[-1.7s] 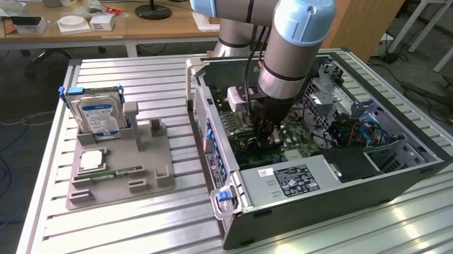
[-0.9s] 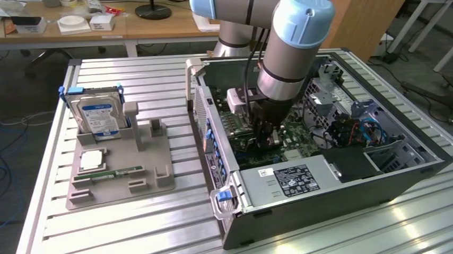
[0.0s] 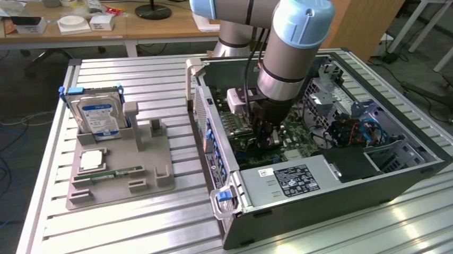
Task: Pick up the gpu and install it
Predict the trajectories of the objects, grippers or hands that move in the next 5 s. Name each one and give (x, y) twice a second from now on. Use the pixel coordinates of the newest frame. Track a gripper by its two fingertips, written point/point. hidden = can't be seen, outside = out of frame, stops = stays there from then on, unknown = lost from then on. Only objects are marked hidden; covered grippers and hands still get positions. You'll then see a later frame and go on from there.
robot gripper: (258, 147)/(258, 145) (259, 149)/(257, 141) (260, 149)/(256, 138) (260, 146)/(257, 135) (260, 142)/(257, 132) (260, 139)/(257, 128) (261, 137)/(257, 127) (261, 136)/(257, 126) (261, 134)/(258, 124) (260, 132)/(258, 125) (258, 129)/(258, 127)

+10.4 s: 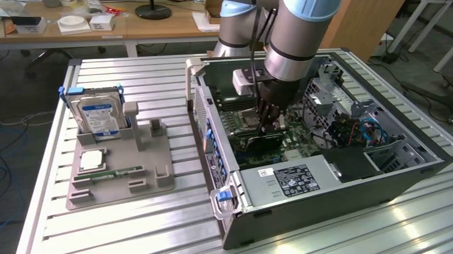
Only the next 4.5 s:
robot gripper: (260, 133)/(260, 131) (263, 134)/(262, 132) (265, 134)/(264, 132) (265, 135)/(264, 133) (263, 133)/(262, 131) (259, 131)/(259, 129) (250, 133)/(249, 130) (240, 134)/(240, 132) (233, 136)/(232, 134) (232, 138)/(232, 135)

